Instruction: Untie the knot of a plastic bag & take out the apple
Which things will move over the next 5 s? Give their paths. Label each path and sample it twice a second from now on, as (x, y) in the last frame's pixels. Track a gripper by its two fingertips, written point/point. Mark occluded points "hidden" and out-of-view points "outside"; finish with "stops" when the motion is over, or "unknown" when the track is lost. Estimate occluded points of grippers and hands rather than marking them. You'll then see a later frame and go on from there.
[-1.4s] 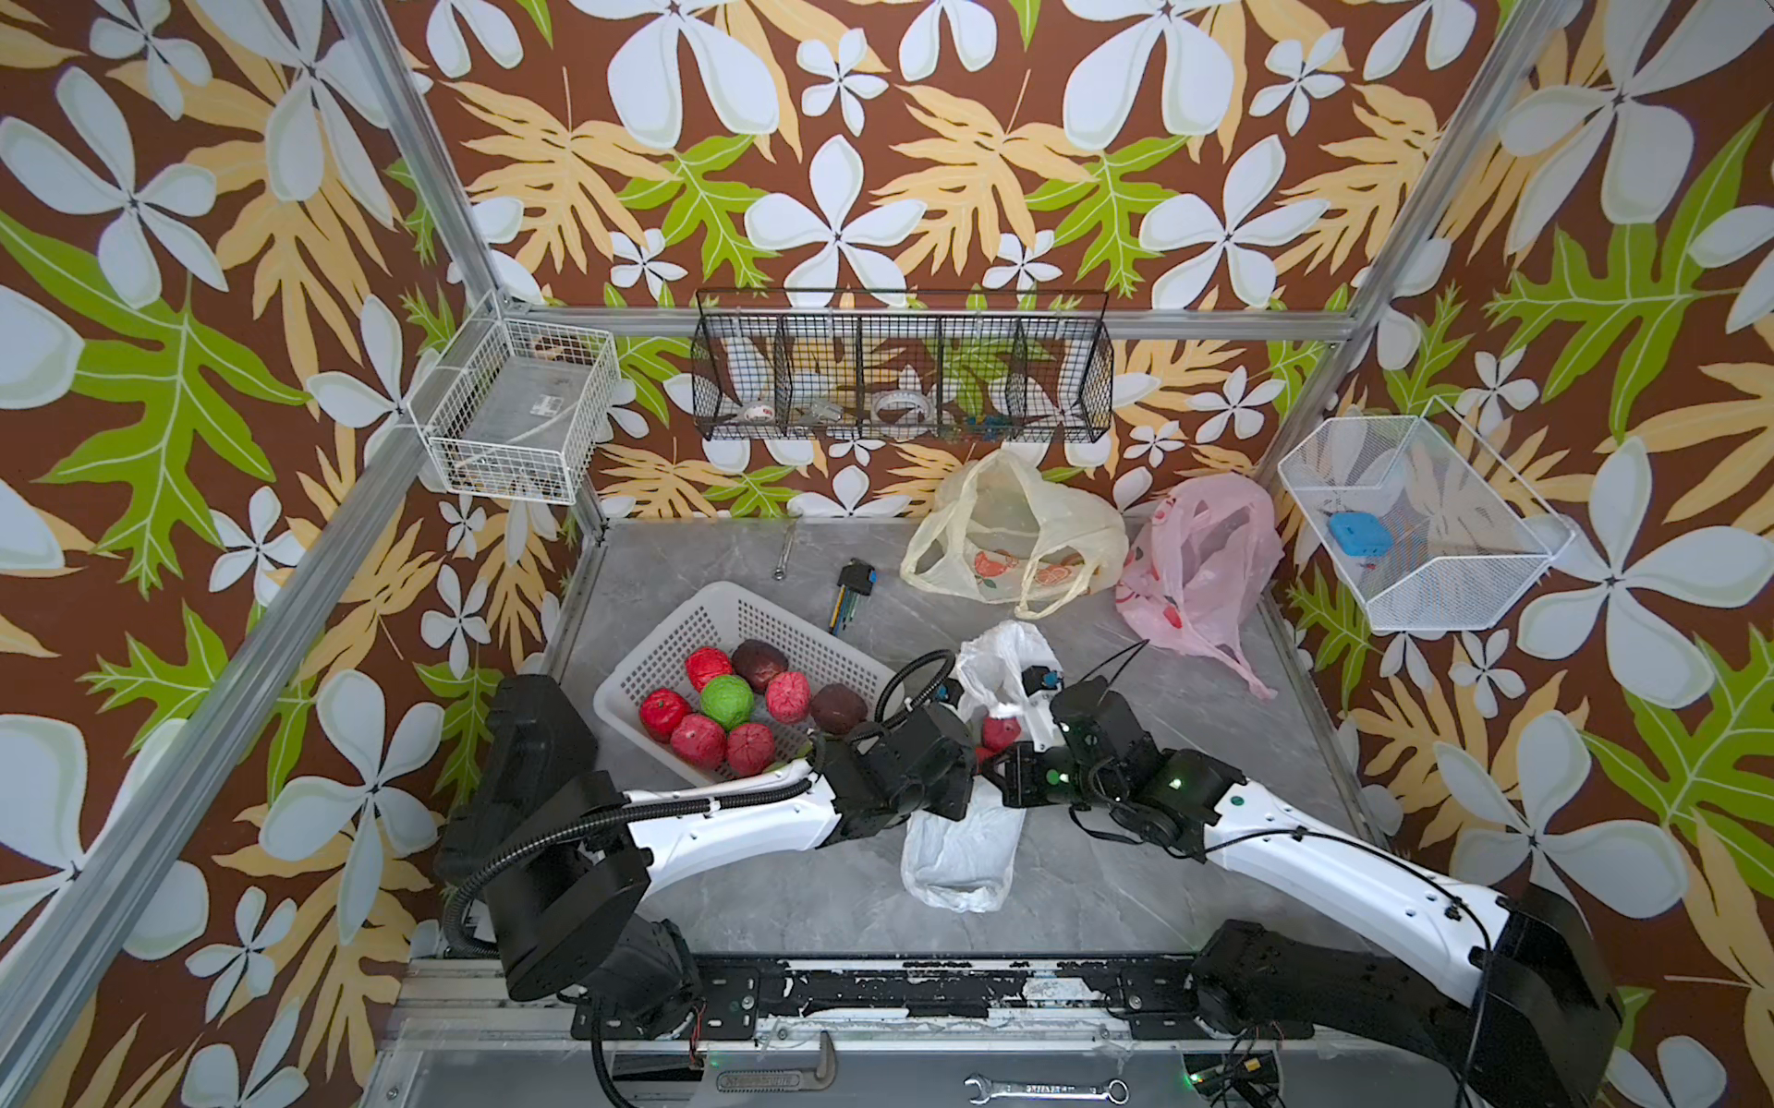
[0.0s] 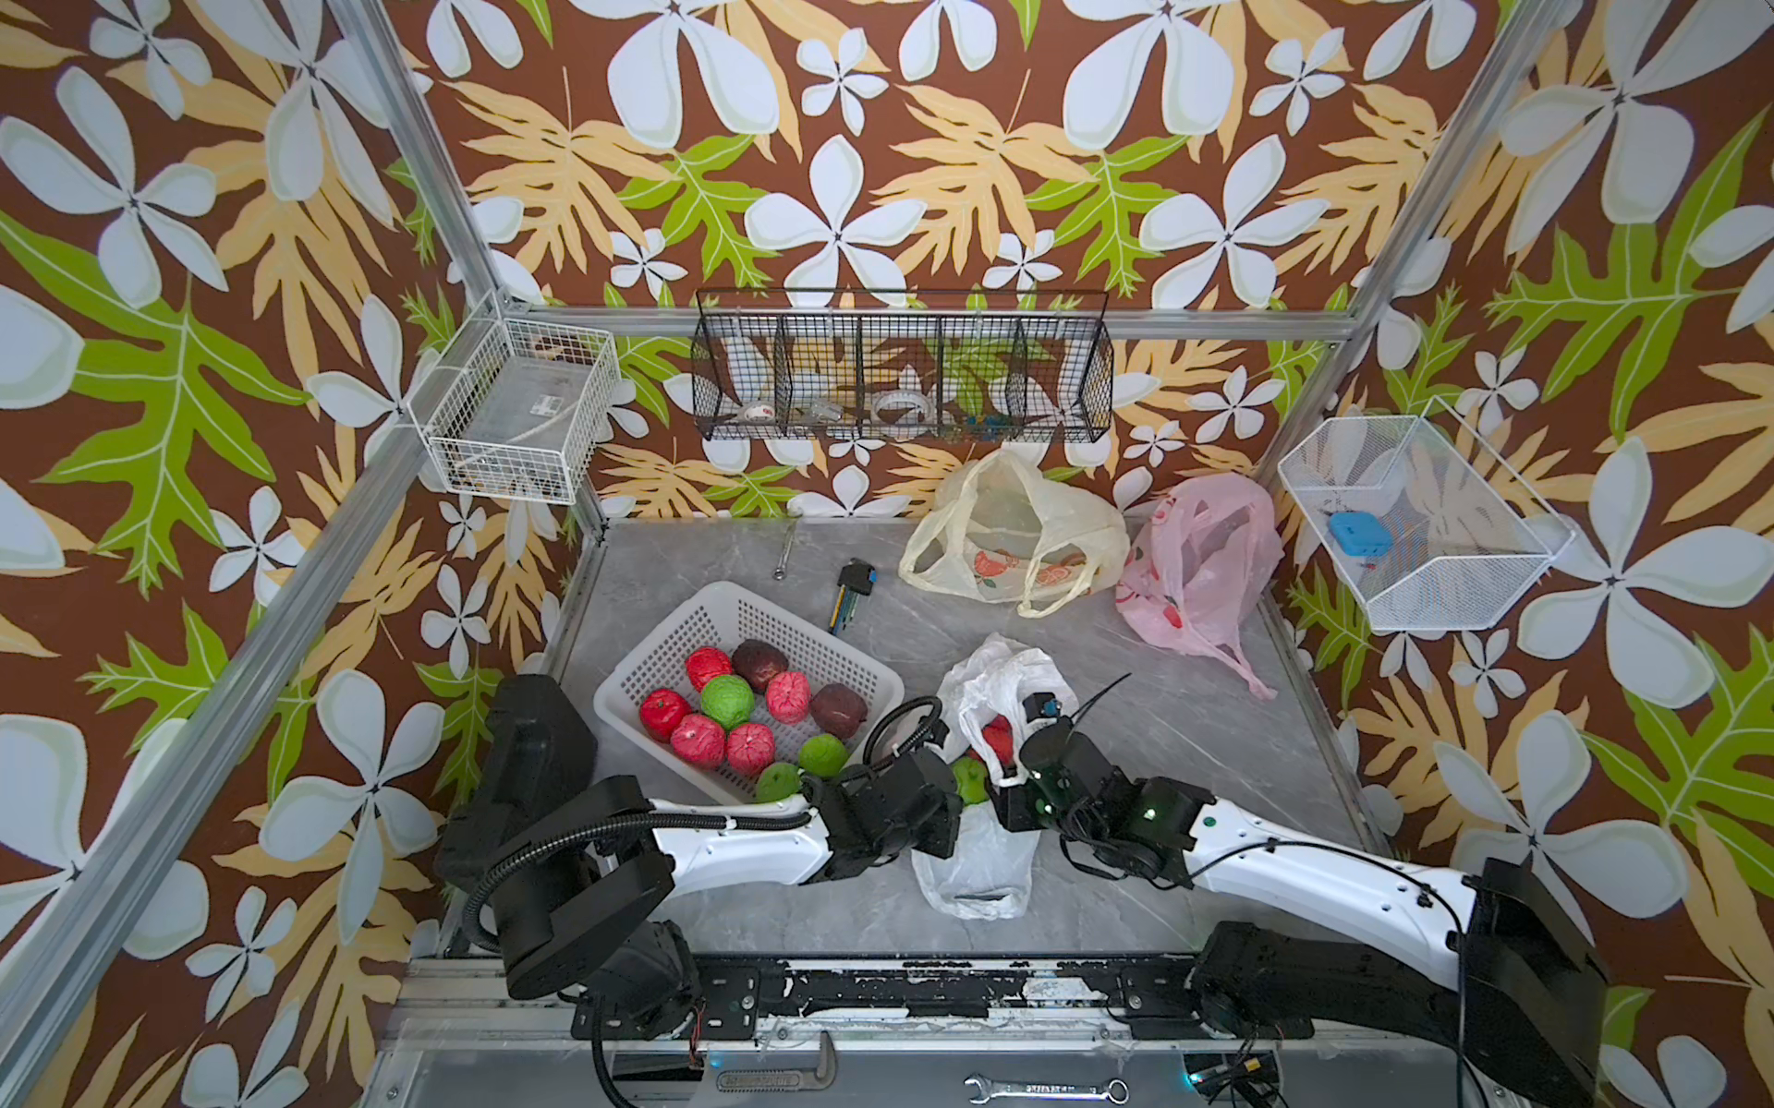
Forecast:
white plastic bag: (990, 776) (973, 789) (965, 789) (963, 789) (965, 789) (959, 795) (941, 823) (939, 828) (944, 830) (947, 827) (955, 819)
bumpy green fruit: (970, 781) (948, 795) (946, 797) (975, 806) (1038, 782) (1031, 662) (872, 669) (844, 681) (834, 675) (803, 666) (798, 671)
red apple: (998, 740) hidden hidden (973, 751) (973, 751) (970, 756) (956, 782) stops
robot's left gripper: (950, 808)/(952, 809) (932, 823)/(934, 824) (932, 822)/(934, 822) (933, 813)/(935, 813) (927, 807)/(929, 807) (913, 816)/(915, 816) (890, 839)/(892, 839) (892, 841)/(894, 842) (907, 844)/(908, 844) stops
robot's right gripper: (986, 784)/(1011, 782) (936, 784)/(979, 778) (923, 778)/(955, 773) (961, 780)/(989, 775) (1026, 789)/(1055, 784) (1016, 656)/(1052, 650) (830, 645)/(857, 631) (812, 675)/(852, 649) (840, 683)/(869, 665) (804, 680)/(828, 664) (784, 615)/(812, 598)

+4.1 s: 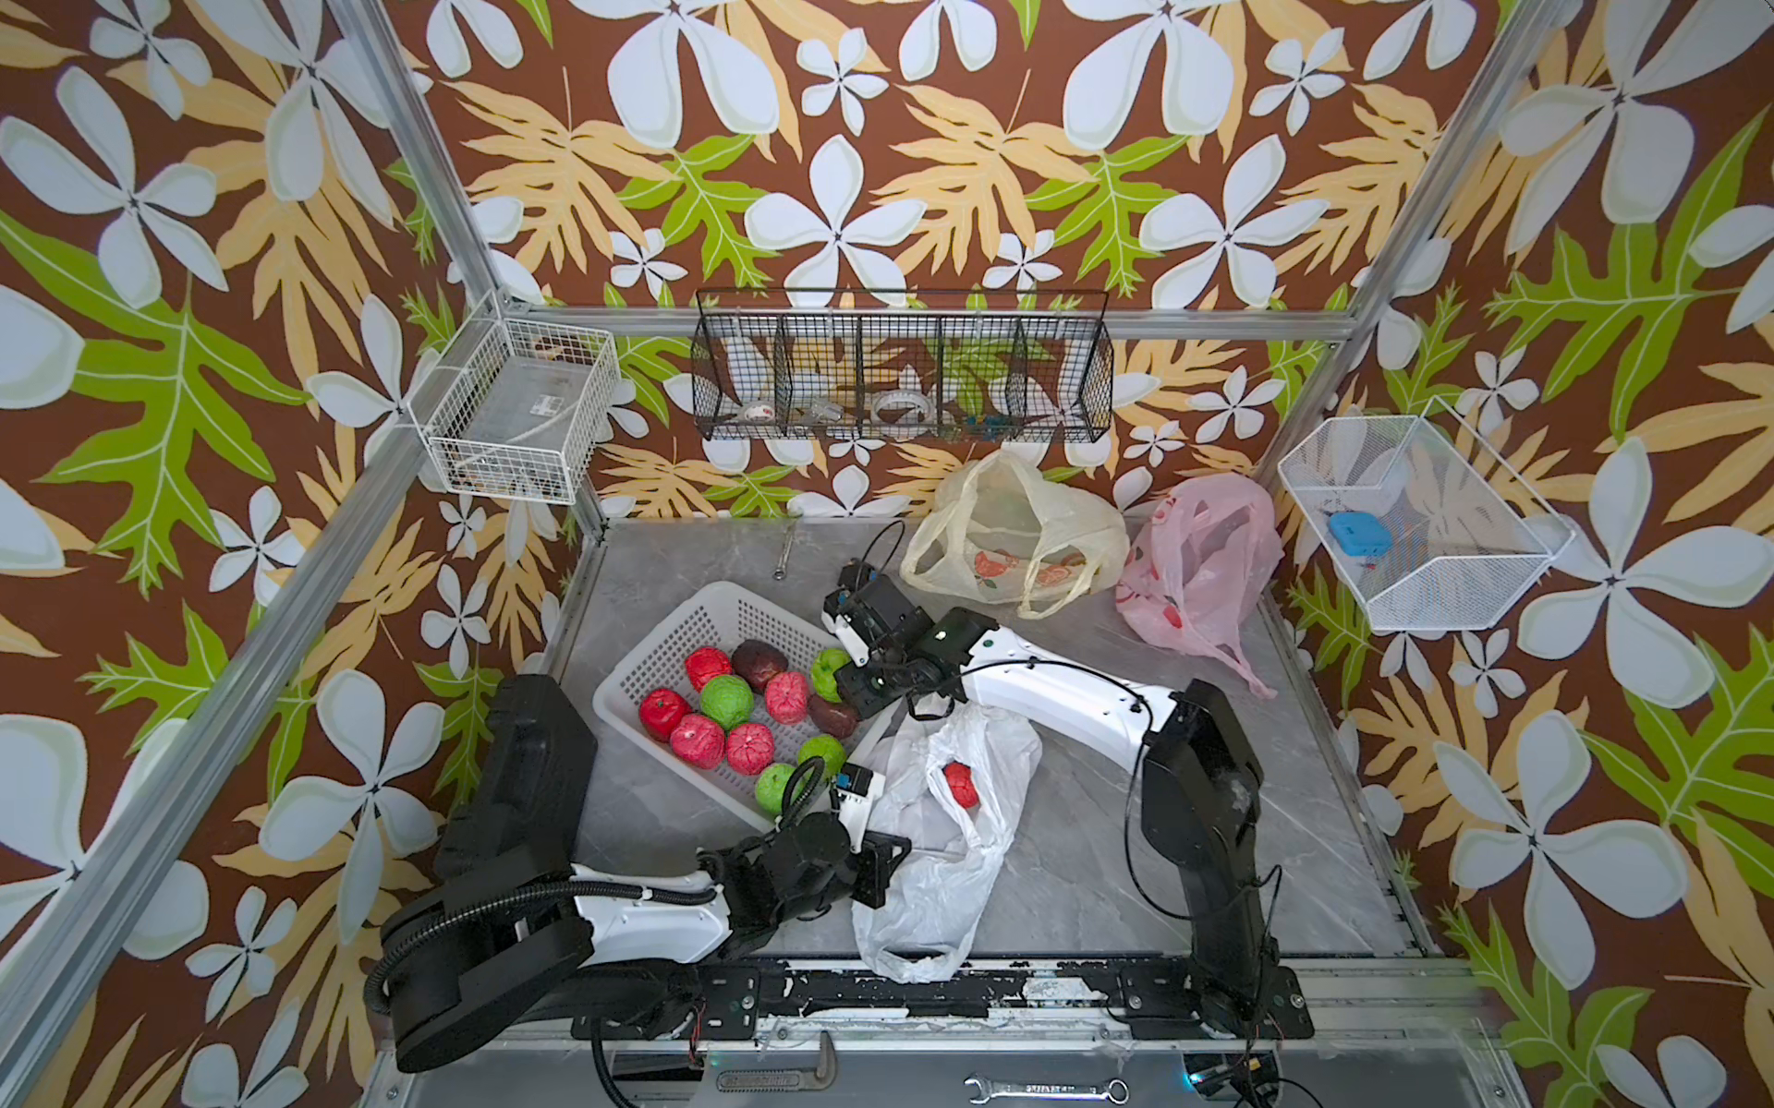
white plastic bag: (945, 831) (948, 825) (956, 817) (977, 796) stops
bumpy green fruit: (832, 673) (795, 665) stops
red apple: (959, 787) (962, 784) (965, 781) (980, 763) (981, 759) (979, 767) hidden (979, 773) (979, 776) hidden hidden
robot's left gripper: (907, 845)/(908, 845) (908, 843)/(909, 843) (918, 842)/(919, 842) (949, 823)/(950, 824) (950, 818)/(950, 818) (947, 845)/(948, 845) stops
robot's right gripper: (840, 695)/(866, 679) (801, 671)/(826, 654) (796, 622)/(824, 605) (1020, 707)/(1054, 701) (987, 799)/(997, 798) (974, 759)/(982, 759) (950, 756)/(955, 756) (974, 784)/(988, 785) (966, 753)/(1004, 757) (952, 752)/(995, 755) (952, 759)/(984, 759)

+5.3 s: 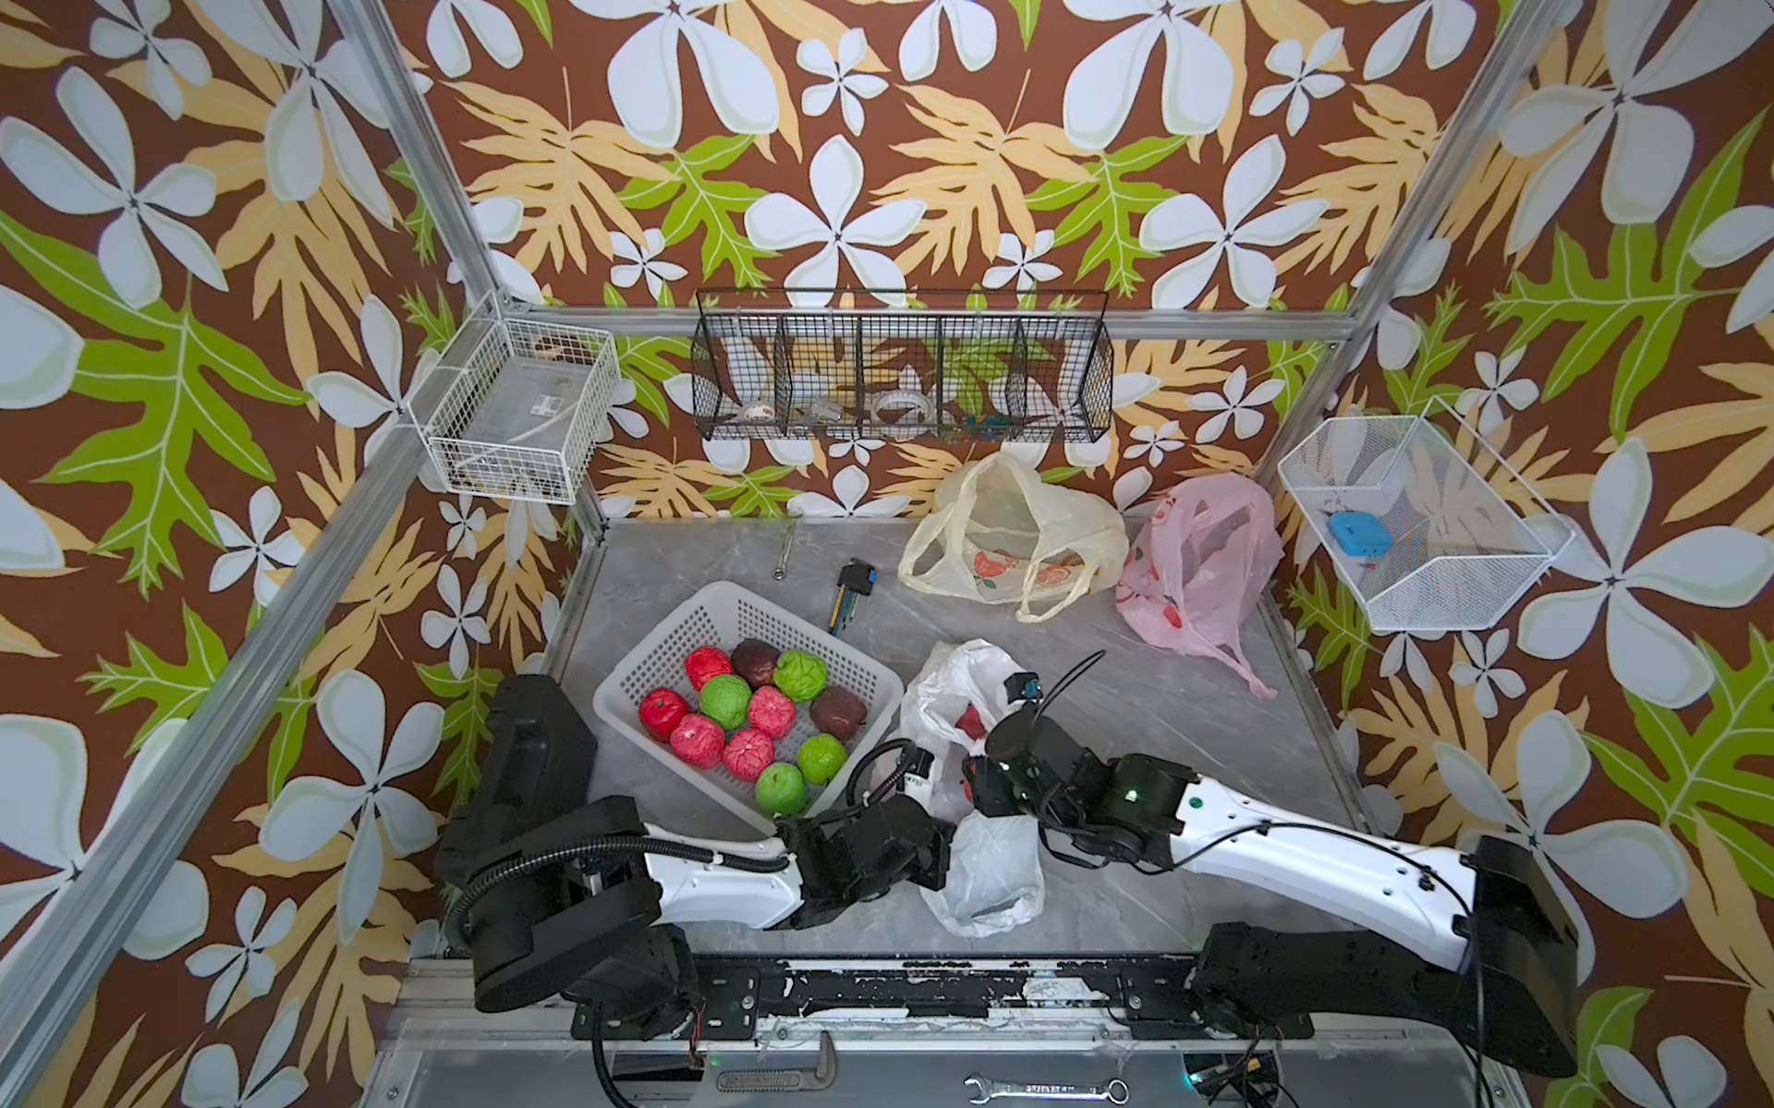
white plastic bag: (970, 789) (959, 795) (948, 820) (937, 825) (942, 824) (949, 820) (963, 806) (972, 789) (967, 791) (948, 787) (934, 786)
red apple: (984, 776) (1026, 734) (870, 609) (745, 642) (731, 639) stops
robot's left gripper: (952, 828)/(953, 829) (927, 837)/(929, 837) (906, 850)/(908, 851) (899, 851)/(901, 851) (906, 848)/(907, 849) (915, 849)/(916, 849) (926, 836)/(927, 836) (934, 825)/(935, 825) (934, 827)/(936, 828) (922, 835)/(924, 835) (910, 843)/(911, 844)
robot's right gripper: (967, 766)/(1001, 765) (1012, 717)/(1048, 717) (854, 602)/(891, 593) (719, 653)/(748, 637) (680, 647)/(721, 621) (689, 633)/(729, 606) (830, 611)/(880, 589) (1050, 735)/(1098, 734) (965, 795)/(980, 793) (916, 767)/(923, 765) (908, 750)/(933, 745)

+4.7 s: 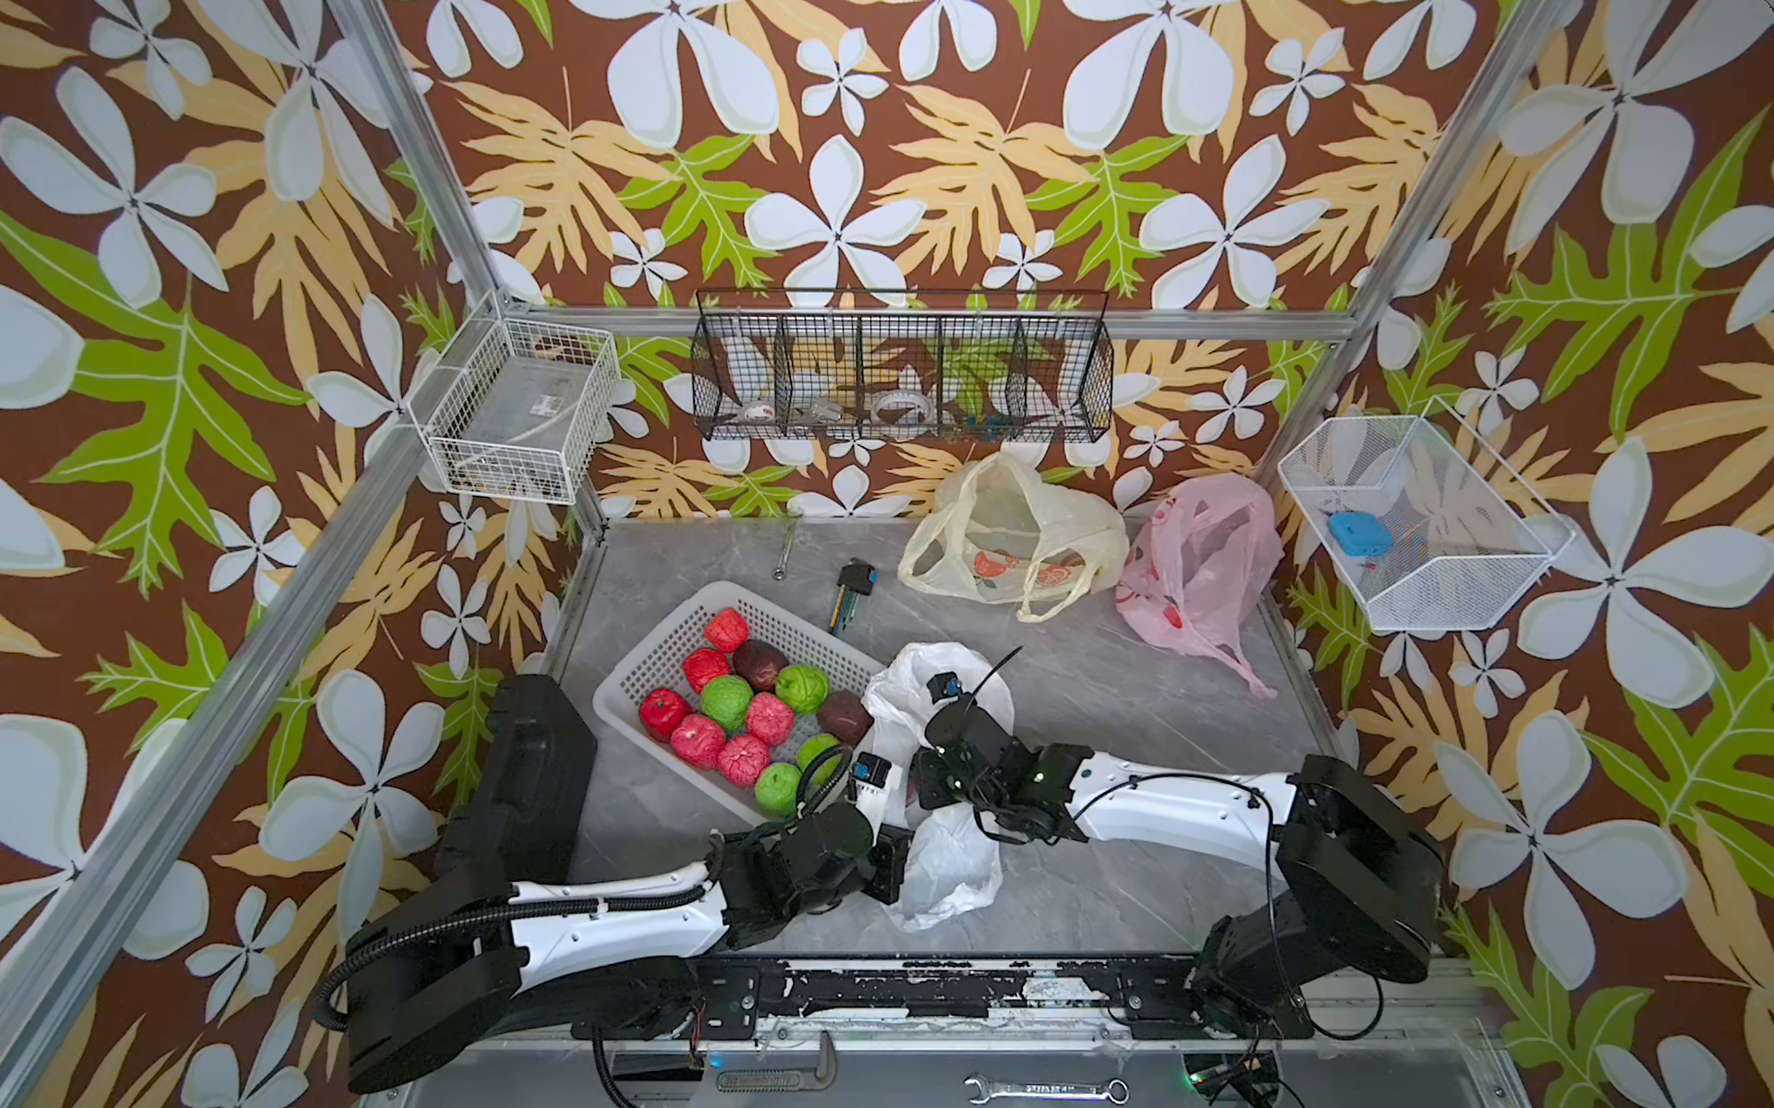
white plastic bag: (940, 784) (931, 787) (931, 791) (934, 801) (935, 813) (938, 810) (937, 800) (939, 793) (951, 789) (945, 792) (942, 823)
green apple: hidden hidden hidden hidden hidden hidden hidden hidden (962, 784) (1034, 737) (923, 626)
robot's right gripper: (911, 763)/(925, 760) (898, 750)/(930, 743) (886, 756)/(923, 747) (921, 771)/(950, 762) (931, 794)/(967, 782) (923, 793)/(967, 777) (913, 774)/(954, 758) (933, 759)/(965, 745) (951, 794)/(982, 775) (1014, 752)/(1050, 736) (903, 639)/(941, 621)

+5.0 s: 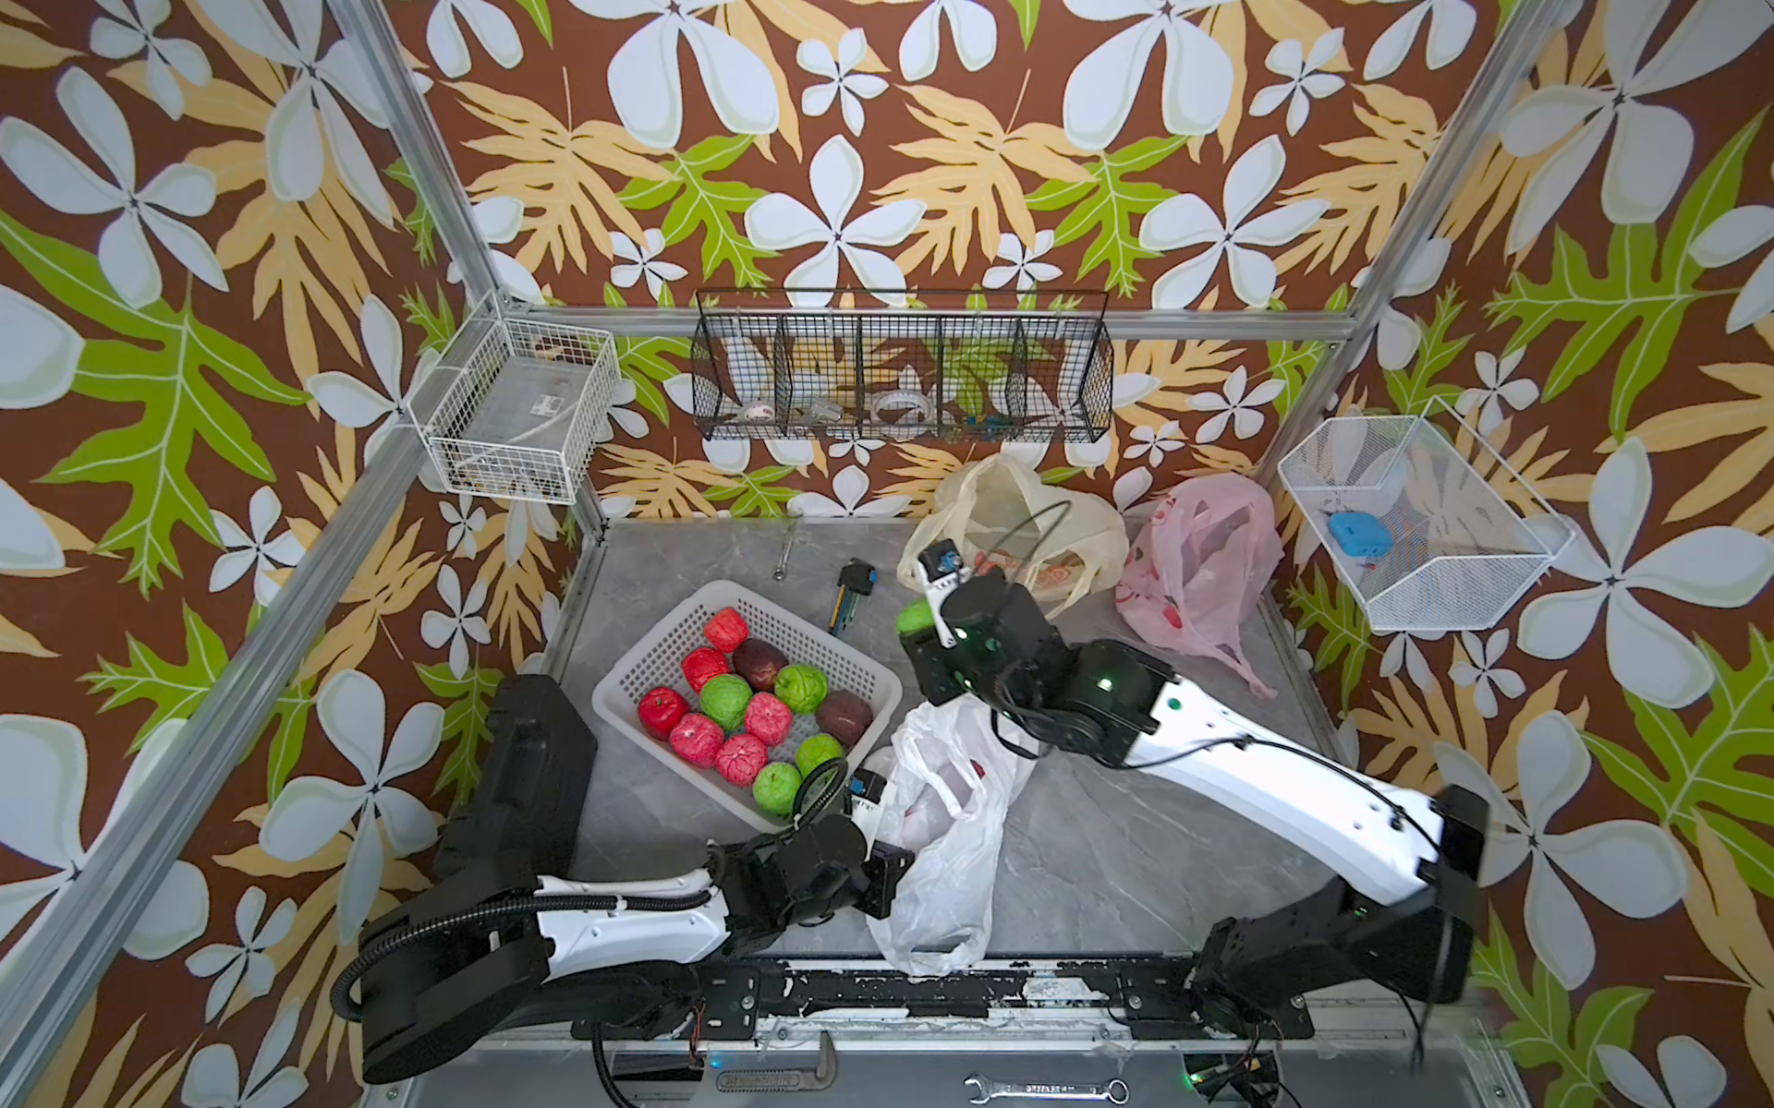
green apple: (923, 626) (771, 633) (731, 642) stops
robot's right gripper: (903, 639)/(941, 621) (733, 636)/(765, 615) (697, 656)/(735, 630) (718, 617)/(760, 590) (883, 668)/(927, 647) (1015, 788)/(1033, 785) (919, 800)/(928, 797) (898, 811)/(923, 799) (878, 817)/(918, 793) (868, 811)/(895, 791) (905, 808)/(924, 794)

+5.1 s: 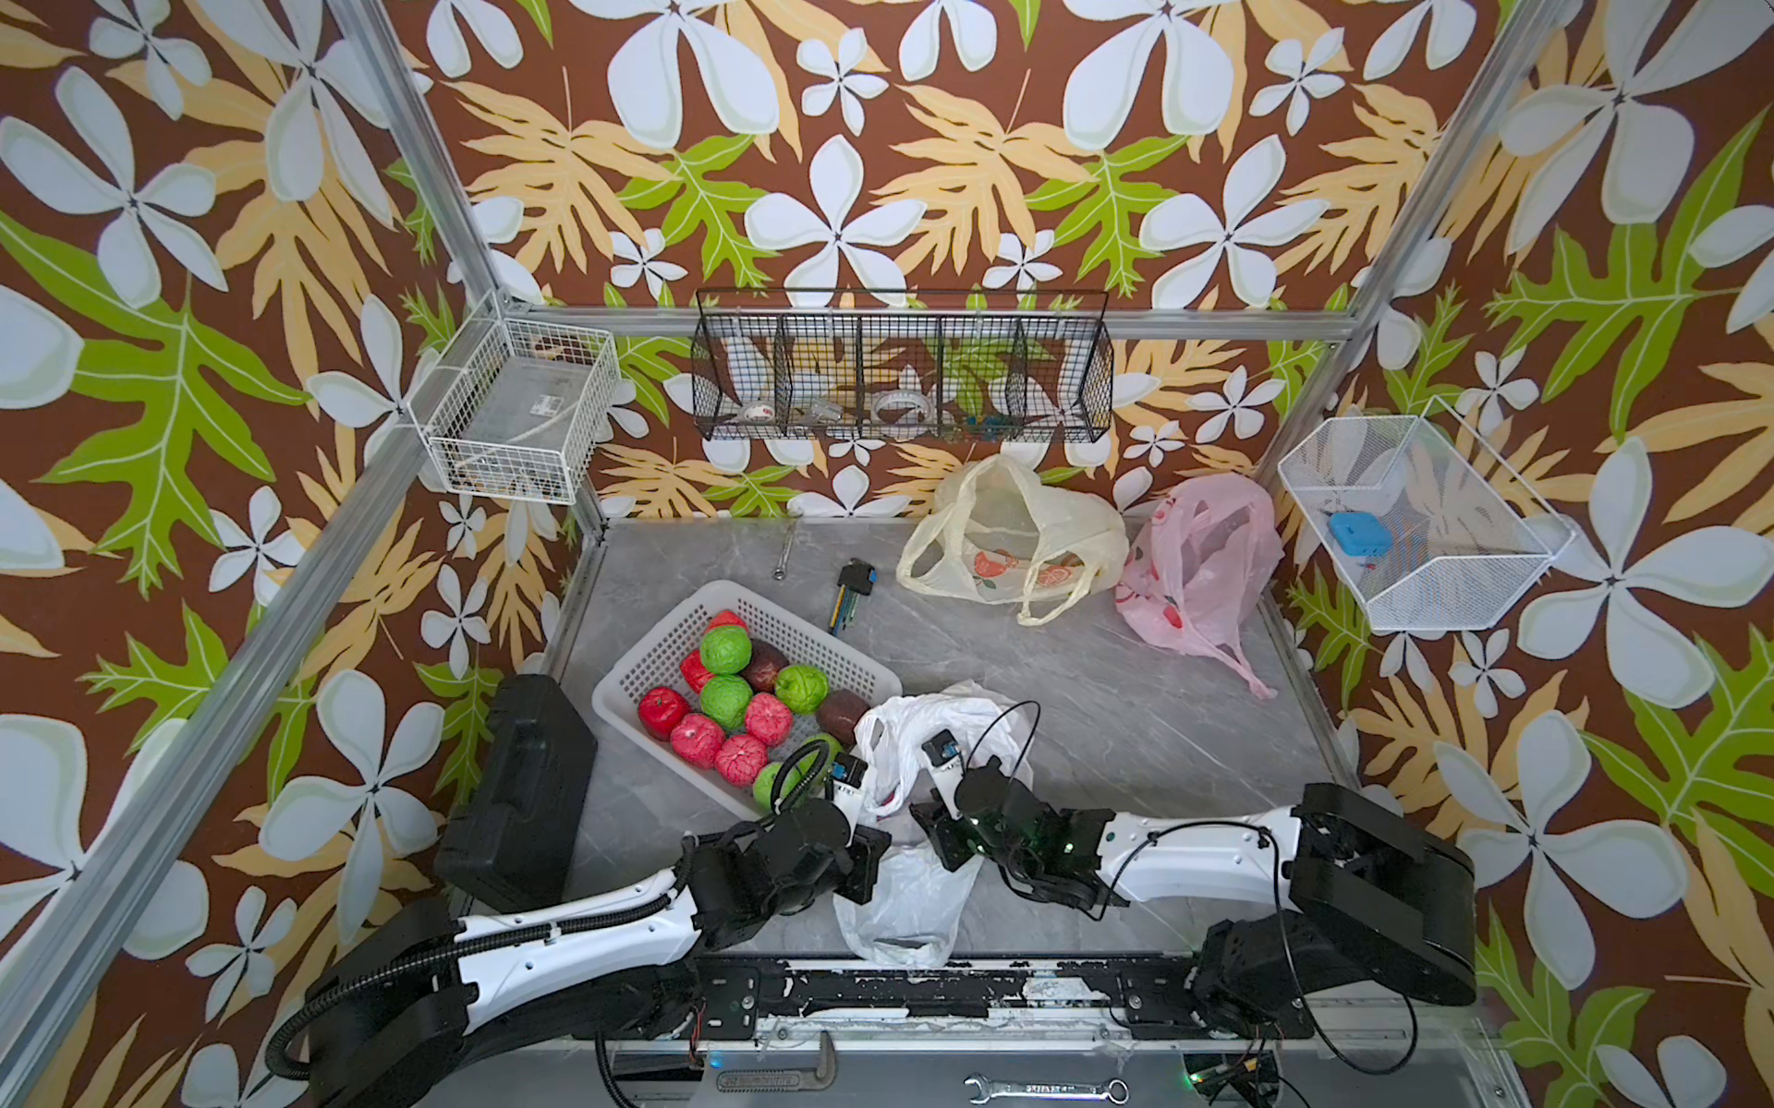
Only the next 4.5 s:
white plastic bag: (926, 820) (923, 817) (923, 821) (923, 823) (922, 823) (921, 823) (921, 818) (929, 810) (959, 814) (984, 812)
white perforated fruit basket: (748, 706) (748, 706) (741, 703) (734, 699) (727, 696) stops
robot's left gripper: (887, 840)/(888, 840) (886, 839)/(887, 839) (889, 853)/(890, 854) (882, 840)/(883, 841) (875, 852)/(877, 853) (875, 849)/(877, 851) (864, 834)/(866, 834) (846, 790)/(885, 803) (871, 760)/(920, 781) (936, 777)/(938, 779)
robot's right gripper: (912, 811)/(931, 796) (863, 820)/(896, 787) (875, 808)/(890, 792) (905, 814)/(924, 795) (839, 804)/(865, 771) (872, 803)/(884, 788) (914, 806)/(931, 788) (912, 790)/(938, 770) (943, 801)/(974, 781) (953, 800)/(986, 782)

